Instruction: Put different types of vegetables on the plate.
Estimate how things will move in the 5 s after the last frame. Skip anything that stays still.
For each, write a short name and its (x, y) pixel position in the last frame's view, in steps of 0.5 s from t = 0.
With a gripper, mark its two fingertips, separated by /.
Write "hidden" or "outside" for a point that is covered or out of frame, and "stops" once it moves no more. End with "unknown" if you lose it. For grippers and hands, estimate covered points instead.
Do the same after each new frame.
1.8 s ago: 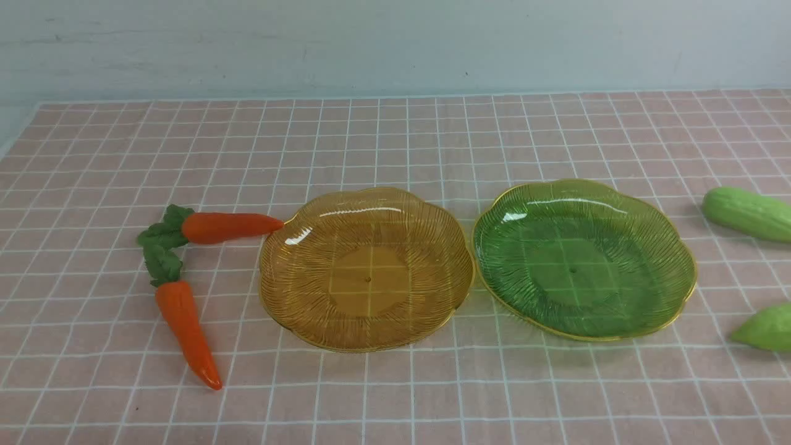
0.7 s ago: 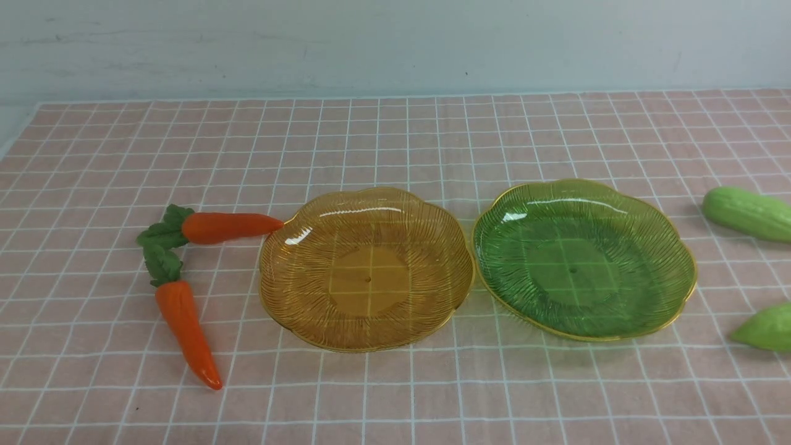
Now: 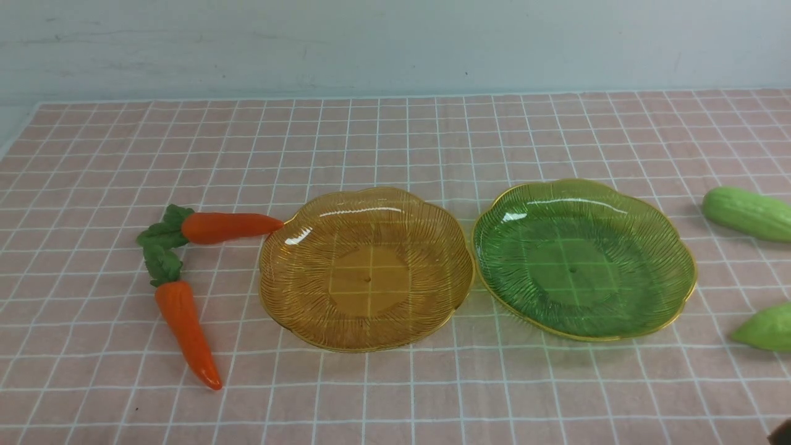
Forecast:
green gourd: (776, 328) (776, 328) (776, 328) (776, 328) (776, 328) (776, 328) (738, 264) (660, 230) (620, 239) (615, 240) (611, 243)
left gripper: outside (74, 400)/(94, 410) (121, 379)/(138, 398) (162, 406)/(175, 419) (202, 432)/(213, 440) (210, 438)/(220, 444) (209, 433)/(219, 442) stops
right gripper: (769, 439)/(776, 431) outside (739, 354)/(743, 331) (759, 310)/(759, 280) (778, 266)/(775, 228) (772, 293)/(787, 293) (720, 250)/(759, 265) (633, 223)/(687, 226) (665, 185)/(736, 202) (727, 183)/(764, 230) (745, 192)/(766, 243)

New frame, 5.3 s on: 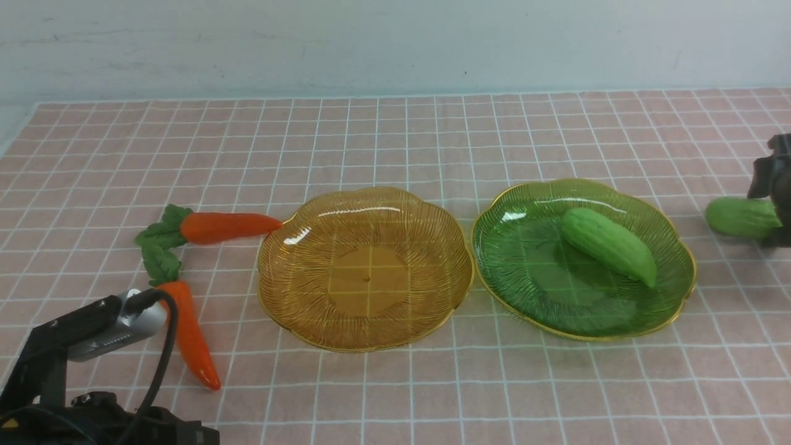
orange carrot: (210, 227) (210, 227) (210, 227) (210, 227) (210, 227) (215, 225) (213, 206) (226, 197) (299, 233) (358, 254) (370, 256)
green gourd: (756, 219) (766, 145) (643, 202) (554, 258) (538, 265) stops
left gripper: (210, 430)/(219, 441) (210, 429)/(219, 440) (197, 373)/(204, 388) (195, 295)/(194, 319) (219, 229)/(199, 269) (239, 198)/(230, 236) (245, 195)/(235, 227) (262, 204)/(247, 227) (318, 259)/(289, 266) (381, 234)/(331, 240) (273, 206)/(232, 208)
right gripper: (750, 198)/(766, 245) (756, 124)/(790, 161) (622, 192)/(683, 192) (546, 237)/(610, 217) (541, 211)/(599, 197) (544, 211)/(598, 198) (542, 211)/(597, 198) (548, 197)/(596, 186) (584, 122)/(598, 123) (595, 103)/(602, 106) (594, 125)/(602, 129)

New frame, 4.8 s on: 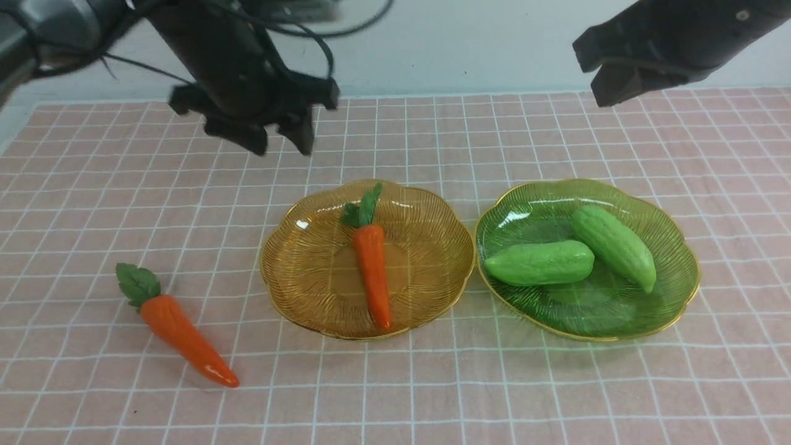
orange carrot: (174, 325) (174, 325) (187, 323) (227, 285) (275, 230) (329, 244) (336, 247) stops
left gripper: (307, 153)/(262, 153) (206, 312)/(171, 316) (201, 347)/(147, 366) (244, 304)/(192, 320) (288, 253)/(255, 255) (337, 246)/(299, 248) (332, 231)/(315, 234) (325, 227)/(317, 231) (316, 212)/(309, 217) (301, 189)/(293, 194) (280, 168)/(272, 174)
right gripper: (596, 101)/(603, 105) (590, 172)/(599, 176) (581, 199)/(590, 204) (584, 194)/(592, 199) (593, 185)/(602, 190) (744, 108)/(752, 113) outside outside outside outside outside

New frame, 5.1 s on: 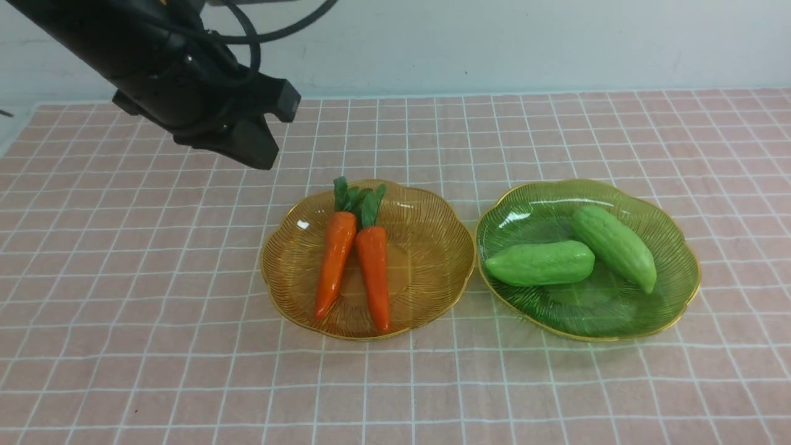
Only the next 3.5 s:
left gripper: (274, 162)/(267, 168) (152, 219)/(145, 232) (73, 352)/(77, 370) (80, 385)/(95, 397) outside outside outside outside

